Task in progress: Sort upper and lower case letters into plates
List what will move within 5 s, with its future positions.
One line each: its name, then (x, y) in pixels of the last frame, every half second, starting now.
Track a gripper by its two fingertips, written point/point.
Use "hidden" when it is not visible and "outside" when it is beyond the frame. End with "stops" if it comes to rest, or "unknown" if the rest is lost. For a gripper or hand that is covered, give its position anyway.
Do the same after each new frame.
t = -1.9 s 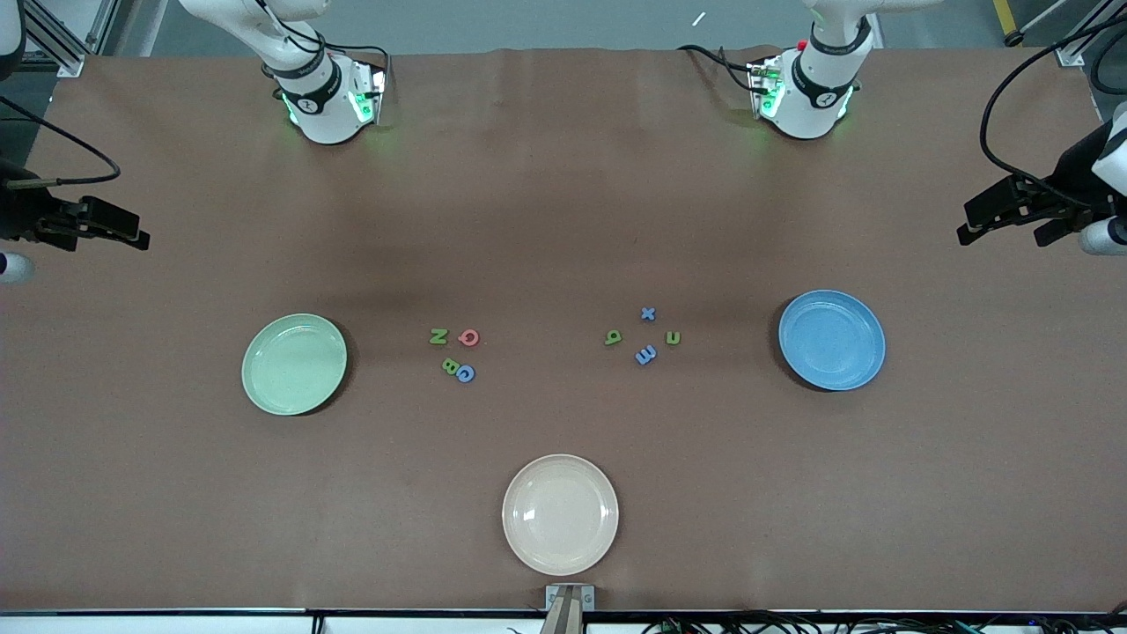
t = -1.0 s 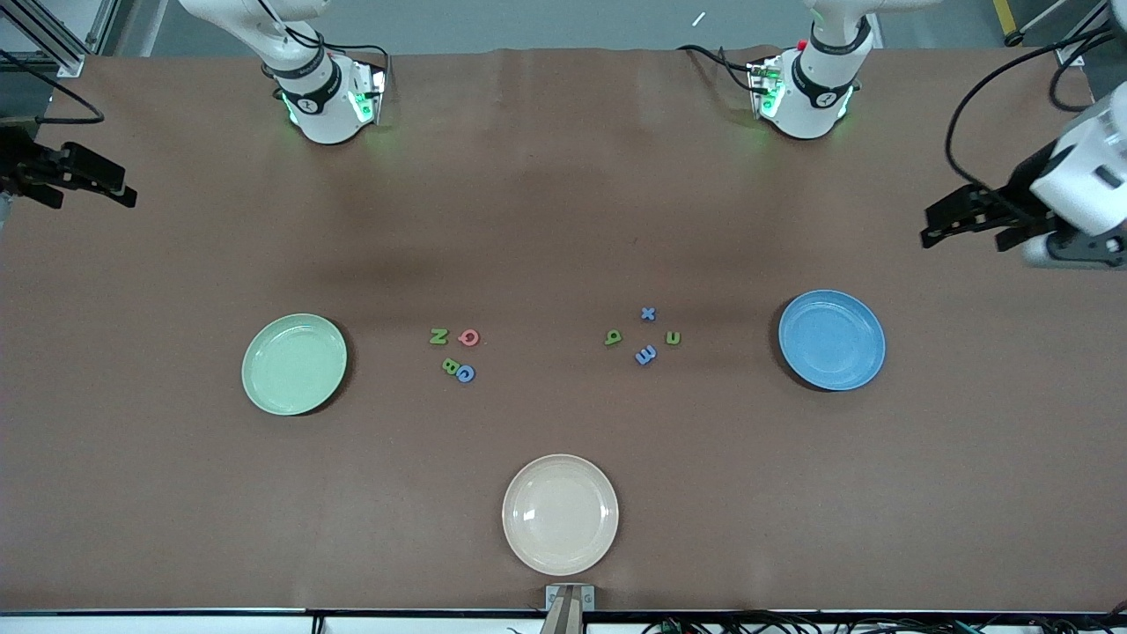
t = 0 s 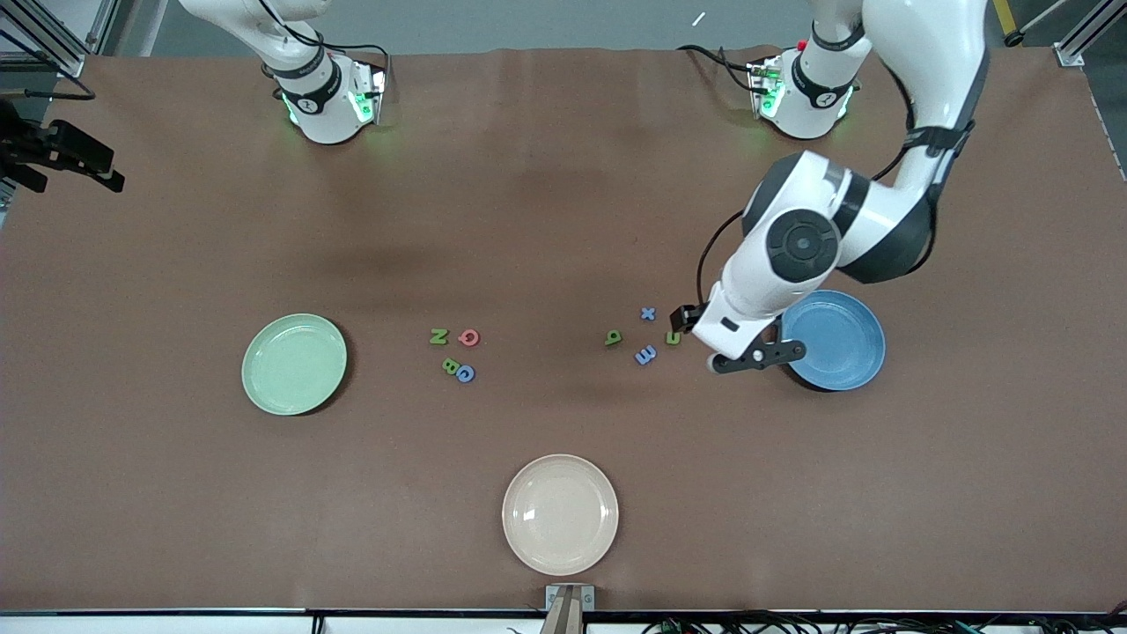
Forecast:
robot's left gripper: (687, 327)/(741, 318) (667, 337)/(715, 332) (659, 342)/(702, 339) (662, 343)/(692, 341) (664, 341)/(685, 340) (667, 343)/(680, 342) (723, 339)/(738, 339) (830, 335)/(845, 337) (856, 347)/(870, 350) (854, 348)/(867, 351) (844, 348)/(876, 357)
robot's right gripper: (52, 186)/(121, 186) (49, 197)/(118, 198) (49, 198)/(118, 198) (52, 204)/(120, 204) (53, 207)/(121, 207) (50, 217)/(118, 217) (51, 216)/(119, 217) (49, 217)/(116, 217) (56, 243)/(121, 245) (81, 305)/(137, 313) (168, 350)/(211, 360)

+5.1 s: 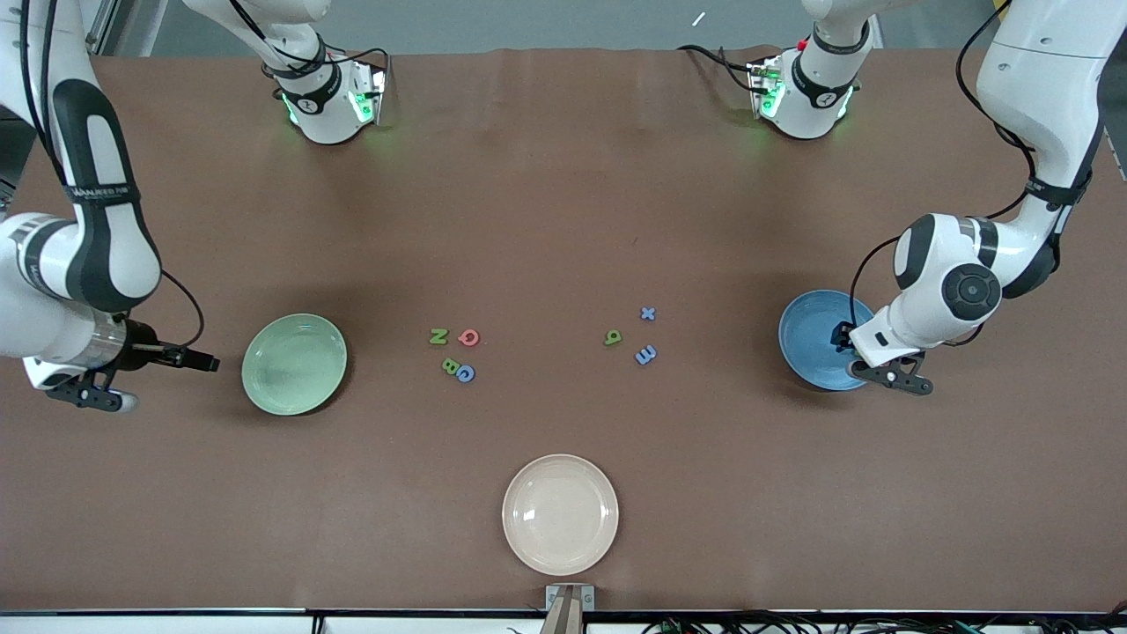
green letter N: (439, 336) (439, 336) (439, 336) (439, 336) (439, 336) (439, 336) (439, 336) (439, 336) (434, 338) (379, 346) (317, 349)
robot's left gripper: (840, 349)/(877, 359) (779, 355)/(829, 358) (685, 361)/(729, 347) (639, 370)/(679, 350) (627, 369)/(667, 349) (631, 367)/(660, 351) (635, 366)/(653, 355) (646, 360)/(663, 351) (700, 355)/(719, 348) (779, 336)/(799, 332) (816, 341)/(837, 340)
robot's right gripper: (178, 352)/(220, 363) (274, 359)/(311, 375) (354, 330)/(386, 361) (374, 308)/(393, 351) (408, 312)/(415, 357) (415, 319)/(416, 362) (439, 319)/(439, 359) (443, 325)/(443, 355) (446, 331)/(447, 348) (380, 344)/(385, 359) (314, 343)/(320, 358)

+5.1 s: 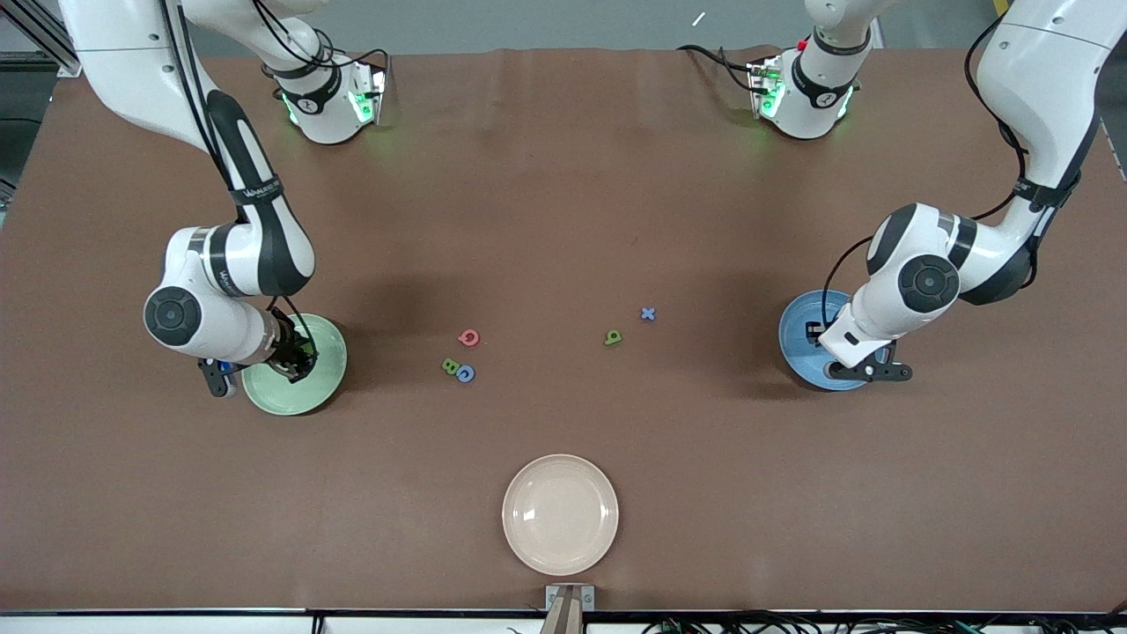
green letter B: (451, 366) (451, 366) (451, 366) (451, 366) (451, 366) (451, 366) (441, 367) (414, 369) (387, 371) (331, 359) (297, 342)
robot's left gripper: (820, 344)/(840, 344) (816, 358)/(836, 361) (815, 364)/(835, 366) (813, 362)/(856, 369) (779, 344)/(830, 349) (681, 317)/(731, 318) (639, 312)/(684, 313) (628, 312)/(667, 314) (632, 313)/(661, 315) (639, 317)/(659, 318) (641, 318)/(654, 318)
robot's right gripper: (309, 342)/(315, 356) (315, 336)/(325, 359) (340, 337)/(355, 381) (425, 345)/(435, 386) (445, 357)/(452, 393) (451, 358)/(457, 388) (453, 356)/(459, 385) (455, 364)/(459, 380) (427, 362)/(432, 379) (324, 347)/(332, 363) (302, 331)/(311, 345)

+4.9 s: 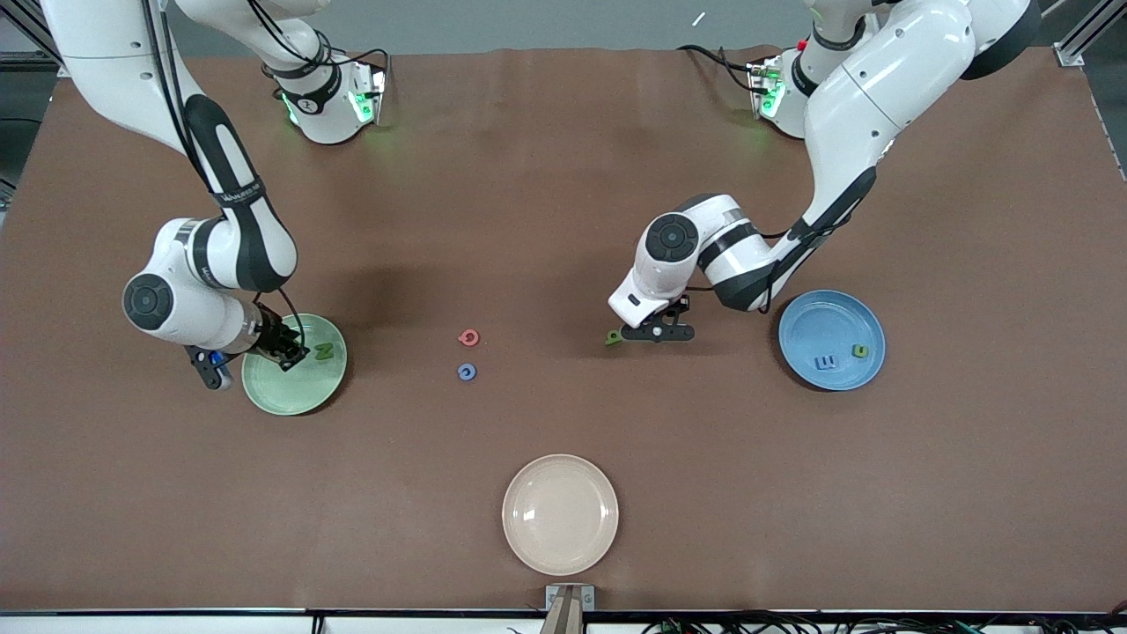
blue letter G: (467, 372) (467, 372) (467, 372) (467, 372) (467, 372) (467, 372) hidden (470, 373) (446, 374) (377, 372) (324, 361)
robot's left gripper: (640, 317)/(653, 317) (661, 336)/(674, 335) (748, 338)/(762, 339) (829, 334)/(843, 336) (846, 333)/(860, 336) (845, 333)/(859, 336) (845, 333)/(858, 335) (843, 332)/(856, 334) (842, 331)/(856, 334) (817, 324)/(859, 333) (732, 316)/(783, 320)
robot's right gripper: (300, 335)/(309, 349) (301, 327)/(311, 342) (318, 321)/(336, 362) (426, 331)/(439, 376) (452, 358)/(461, 394) (463, 359)/(472, 392) (470, 363)/(476, 385) (465, 368)/(469, 386) (456, 371)/(460, 387) (362, 366)/(369, 381) (315, 350)/(323, 363)

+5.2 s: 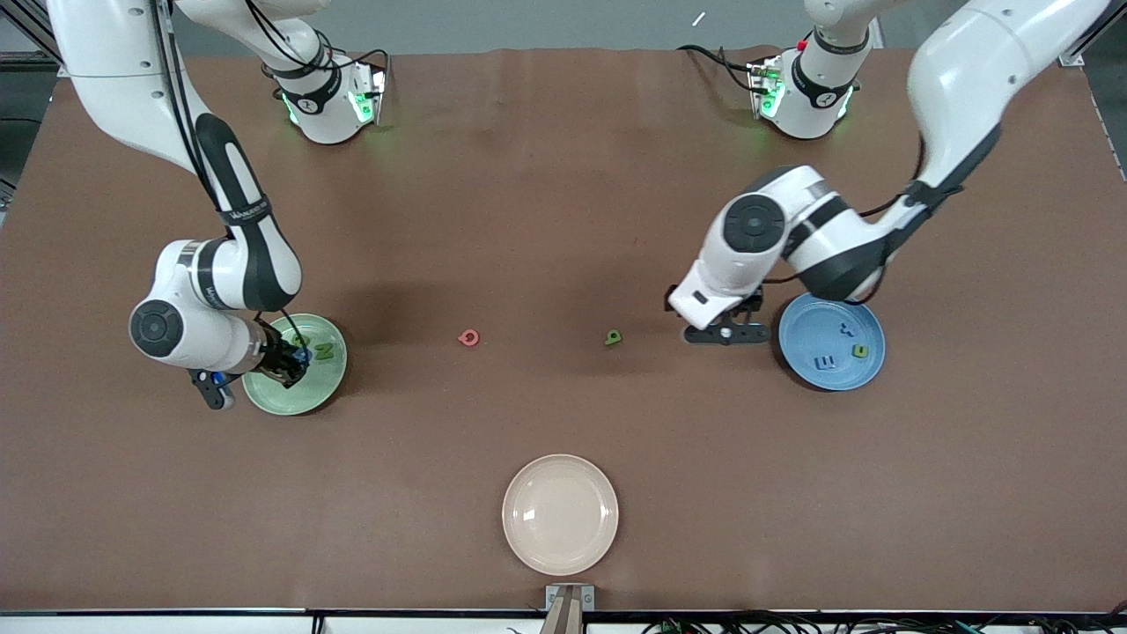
blue letter G: (301, 356) (270, 365) (283, 363) (287, 366) hidden (287, 366) stops
robot's left gripper: (682, 312)/(733, 312) (622, 329)/(668, 317) (591, 346)/(632, 328) (592, 345)/(629, 329) (598, 344)/(624, 332) (602, 343)/(622, 334) (604, 342)/(620, 335) (611, 352)/(627, 345) (661, 353)/(679, 347) (753, 338)/(771, 335) (811, 325)/(830, 324)
robot's right gripper: (300, 350)/(308, 363) (266, 359)/(273, 372) (280, 357)/(288, 370) (282, 357)/(292, 372) (306, 340)/(327, 379) (403, 330)/(416, 375) (459, 328)/(468, 371) (464, 330)/(473, 372) (472, 317)/(482, 356) (464, 321)/(473, 358) (466, 312)/(473, 349)

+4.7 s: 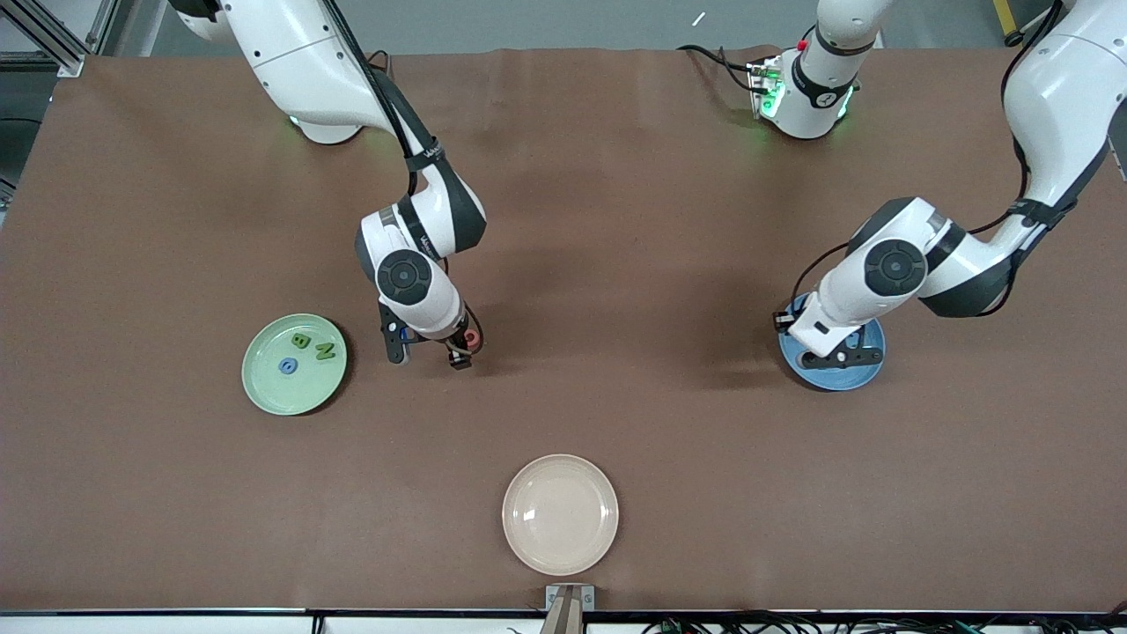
red letter Q: (468, 336) (468, 336) (468, 336) (468, 336) (468, 336) (437, 341) (373, 351) (310, 361) (306, 365) stops
robot's left gripper: (787, 331)/(805, 329) (817, 320)/(835, 321) (817, 324)/(835, 325) (819, 324)/(836, 324) (809, 326)/(843, 327) (802, 331)/(848, 334) (797, 334)/(844, 335) (774, 332)/(824, 333) (760, 331)/(810, 330) (772, 336)/(826, 330) (851, 325)/(911, 319)
robot's right gripper: (462, 320)/(469, 357) (468, 313)/(475, 348) (468, 322)/(474, 355) (469, 326)/(474, 356) (470, 329)/(474, 353) (453, 337)/(457, 353) (356, 352)/(363, 368) (311, 355)/(319, 370) (303, 362)/(310, 376) (304, 363)/(314, 382) (274, 336)/(314, 360)

